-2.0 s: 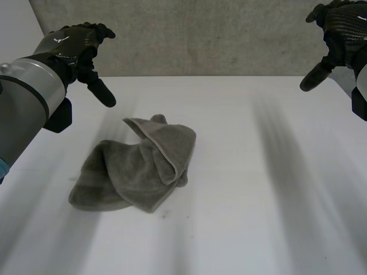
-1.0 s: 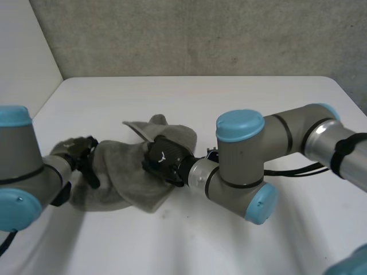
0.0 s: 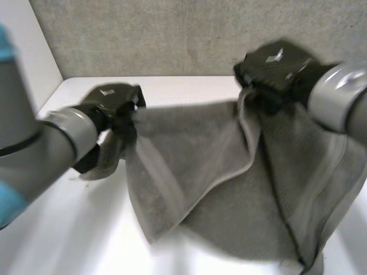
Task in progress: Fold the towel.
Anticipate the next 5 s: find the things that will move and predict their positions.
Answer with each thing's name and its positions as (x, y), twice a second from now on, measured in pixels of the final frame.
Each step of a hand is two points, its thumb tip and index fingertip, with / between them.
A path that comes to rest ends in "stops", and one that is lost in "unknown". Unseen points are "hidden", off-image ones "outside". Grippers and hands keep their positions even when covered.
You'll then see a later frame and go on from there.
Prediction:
gray towel: (235, 178) (181, 167) (181, 167) (181, 167) (181, 167) (183, 166) (166, 159) (153, 141) (157, 82) (185, 80) (193, 135)
left robot hand: (132, 137)/(140, 112) (125, 125)/(127, 84) (132, 166)/(139, 128) (137, 196)/(147, 164) (137, 185)/(144, 168) (128, 165)/(135, 152) (92, 105)/(96, 91) (68, 72)/(76, 63) (68, 33)/(74, 25) (99, 74)/(104, 64) (99, 122)/(103, 111)
right robot hand: (255, 104)/(241, 85) (198, 127)/(174, 82) (228, 165)/(205, 118) (253, 196)/(230, 147) (256, 199)/(233, 149) (266, 186)/(245, 138) (238, 151)/(217, 109) (203, 150)/(183, 116) (229, 65)/(221, 45) (239, 105)/(225, 82) (262, 149)/(245, 107)

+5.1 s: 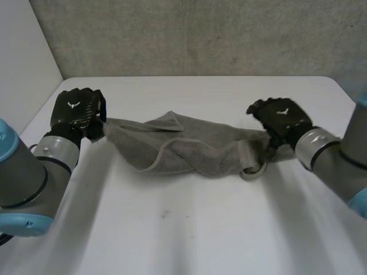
gray towel: (195, 146) (195, 147) (193, 147) (199, 140) (205, 119) (213, 41) (193, 113) (203, 155) (209, 157) (207, 155) (205, 155)
left robot hand: (99, 132)/(103, 120) (97, 139)/(102, 127) (95, 137)/(99, 126) (71, 114)/(76, 102) (52, 95)/(57, 82) outside (95, 150)/(100, 140) (75, 163)/(81, 153) (91, 143)/(96, 135) (94, 138)/(99, 108) (94, 144)/(99, 91)
right robot hand: (267, 158)/(249, 112) (258, 146)/(246, 115) (250, 156)/(241, 143) (315, 101)/(306, 91) (366, 57)/(358, 49) outside (282, 153)/(268, 137) (334, 160)/(316, 144) (317, 138)/(303, 127) (317, 138)/(302, 109) (323, 152)/(306, 109)

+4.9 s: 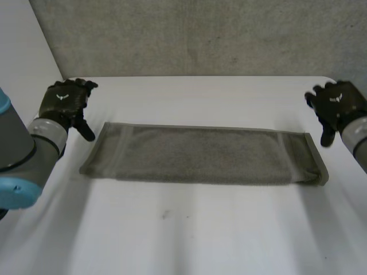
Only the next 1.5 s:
gray towel: (205, 155) (205, 155) (249, 160) (221, 158)
left robot hand: (92, 139)/(96, 86) (104, 167)/(112, 113) (101, 167)/(108, 113) (96, 162)/(102, 107)
right robot hand: (325, 144)/(307, 96) (316, 186)/(303, 160) (366, 159)/(366, 146) (158, 170)/(139, 155)

